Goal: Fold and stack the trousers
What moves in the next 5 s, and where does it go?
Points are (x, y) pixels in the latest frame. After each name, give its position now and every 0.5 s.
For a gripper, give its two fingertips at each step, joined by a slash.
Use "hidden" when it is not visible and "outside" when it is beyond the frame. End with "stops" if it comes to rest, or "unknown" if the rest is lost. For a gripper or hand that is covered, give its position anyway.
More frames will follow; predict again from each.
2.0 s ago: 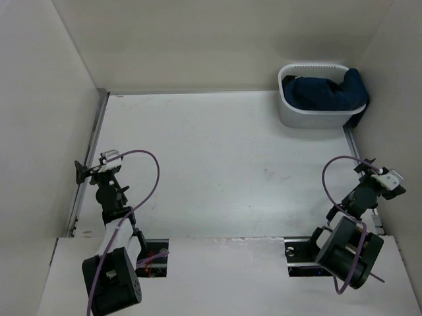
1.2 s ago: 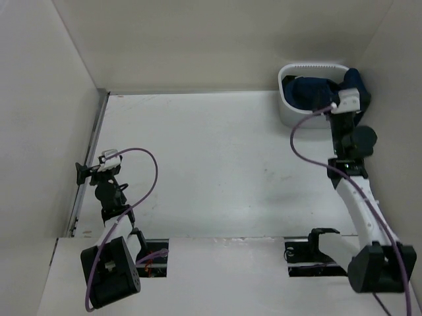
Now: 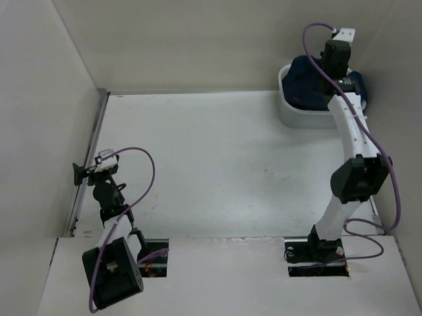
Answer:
dark blue jeans: (320, 85) (222, 79) (208, 138) (222, 177) (223, 180) (230, 182) (238, 184) (245, 188) (245, 195) (243, 187) (224, 178)
robot's left gripper: (73, 163)/(97, 156) (74, 160)/(98, 153) (73, 159)/(98, 152) (109, 117)/(135, 127) (187, 187)/(193, 208) (200, 210)/(202, 222) (178, 188)/(179, 189) (181, 164)/(188, 181) (191, 198)/(193, 214) (192, 197)/(193, 198) (144, 160)/(146, 161)
robot's right gripper: (332, 70)/(332, 70) outside (239, 41)/(239, 41) (245, 153)/(266, 154) (235, 184)/(256, 184) (242, 194)/(255, 196) (260, 157)/(262, 158) (280, 103)/(296, 107) (270, 154)/(291, 161) (241, 183)/(262, 184) (261, 158)/(261, 158)

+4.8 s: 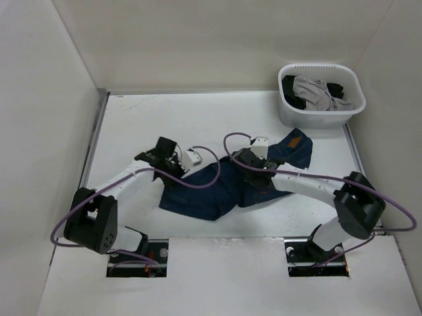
dark blue jeans: (235, 180) (206, 176) (204, 182) (203, 186) (203, 186) (205, 180) (203, 167) (202, 170) (208, 166) (212, 163) (215, 164)
robot's left gripper: (176, 181)/(177, 183) (121, 158)/(122, 159) (101, 153)/(115, 158) (168, 174)/(172, 189) (177, 185)/(178, 199) (173, 191)/(173, 192) (168, 154)/(168, 156) (168, 173)/(169, 175) (104, 161)/(113, 165) (90, 171)/(99, 171) (97, 167)/(103, 167)
robot's right gripper: (253, 172)/(253, 172) (280, 175)/(280, 175) (290, 194)/(306, 211) (288, 188)/(305, 207) (288, 175)/(302, 192) (282, 175)/(289, 183) (290, 170)/(295, 178) (274, 177)/(275, 177) (286, 141)/(286, 141) (296, 148)/(296, 148) (299, 149)/(299, 149)

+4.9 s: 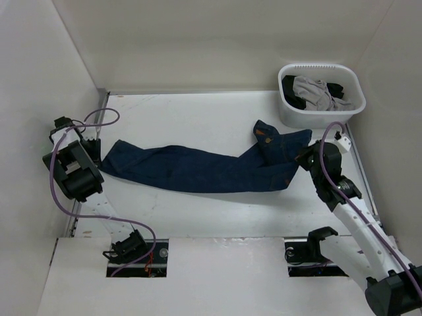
dark blue jeans: (215, 165) (214, 164) (217, 163) (222, 164) (228, 164) (227, 168) (226, 172) (226, 172) stops
robot's left gripper: (96, 166)/(102, 166) (102, 169)/(104, 169) (78, 105)/(79, 105) (88, 176)/(89, 176) (84, 192)/(85, 192) (68, 188)/(81, 193) (124, 116)/(136, 121) (129, 115)/(142, 118) (125, 123)/(134, 129) (117, 128)/(131, 133) (103, 130)/(116, 131)
robot's right gripper: (299, 148)/(299, 148) (299, 149)/(299, 149) (314, 62)/(314, 62) (303, 180)/(303, 180) (317, 192)/(319, 201) (314, 175)/(327, 196) (282, 158)/(301, 171) (282, 152)/(300, 163) (300, 137)/(317, 150) (308, 141)/(324, 154) (303, 144)/(317, 156)

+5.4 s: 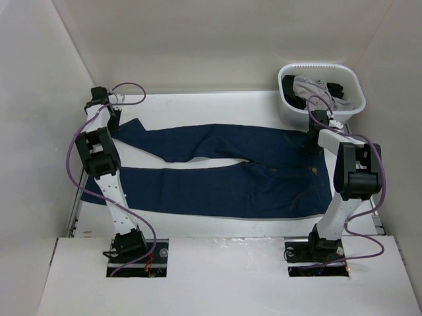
dark blue jeans: (226, 175) (222, 180) (219, 186) (219, 186) (219, 185) (219, 184) (214, 191) (214, 194) stops
robot's left gripper: (115, 133)/(116, 133) (102, 130)/(103, 131) (88, 160)/(90, 160) (93, 175)/(95, 176) (93, 178)/(94, 178) (83, 168)/(85, 168) (72, 172)/(74, 172) (78, 188)/(79, 188) (77, 188)/(79, 188) (78, 187)/(80, 187) (76, 183)/(77, 183)
robot's right gripper: (311, 152)/(311, 152) (320, 145)/(320, 145) (322, 172)/(325, 176) (318, 153)/(335, 169) (314, 149)/(332, 162) (329, 141)/(329, 141) (340, 176)/(340, 176) (328, 184)/(334, 207) (306, 187)/(310, 202) (316, 197)/(316, 197) (318, 196)/(318, 196)

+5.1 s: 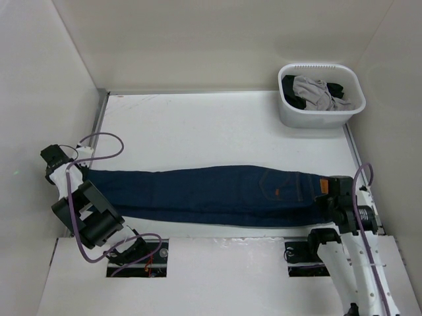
dark blue jeans: (214, 197) (214, 197) (215, 187) (215, 175) (216, 166) (216, 166) (216, 166) (218, 170) (217, 169) (215, 168) (207, 169)
robot's left gripper: (76, 187)/(78, 188) (73, 187)/(85, 191) (123, 173)/(131, 182) (124, 155)/(131, 163) (117, 141)/(127, 150) (79, 175)/(93, 178) (77, 176)/(91, 179) (80, 179)/(94, 182) (80, 179)/(94, 182) (75, 167)/(90, 170) (99, 164)/(112, 167)
robot's right gripper: (316, 202)/(316, 202) (306, 193)/(313, 217) (294, 202)/(302, 222) (304, 190)/(305, 194) (322, 162)/(328, 174) (307, 176)/(311, 187) (307, 181)/(307, 181) (316, 181)/(316, 181) (307, 183)/(313, 204) (318, 188)/(318, 188) (312, 150)/(312, 150)

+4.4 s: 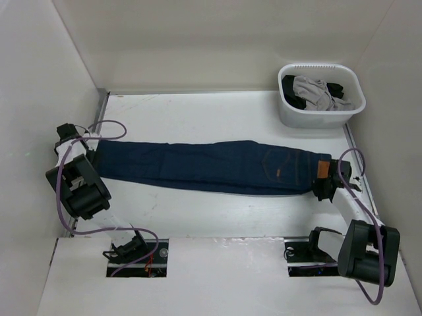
dark blue jeans: (217, 168) (209, 169) (201, 170) (194, 171) (194, 172) (194, 172) (194, 172) (194, 172) (194, 172) (197, 171) (221, 166)
robot's left gripper: (76, 173)/(91, 176) (93, 163)/(106, 166) (101, 162)/(113, 166) (101, 162)/(113, 166) (101, 162)/(113, 166) (115, 137)/(128, 144) (185, 169)/(191, 178) (183, 175)/(190, 183) (183, 175)/(190, 183) (181, 174)/(189, 182) (170, 165)/(179, 172)
robot's right gripper: (314, 188)/(314, 188) (329, 160)/(329, 160) (236, 145)/(236, 145) (199, 164)/(199, 164) (177, 187)/(194, 173) (261, 162)/(262, 162) (254, 150)/(254, 150) (258, 139)/(258, 139) (257, 147)/(275, 156) (248, 176)/(255, 180) (283, 155)/(283, 155)

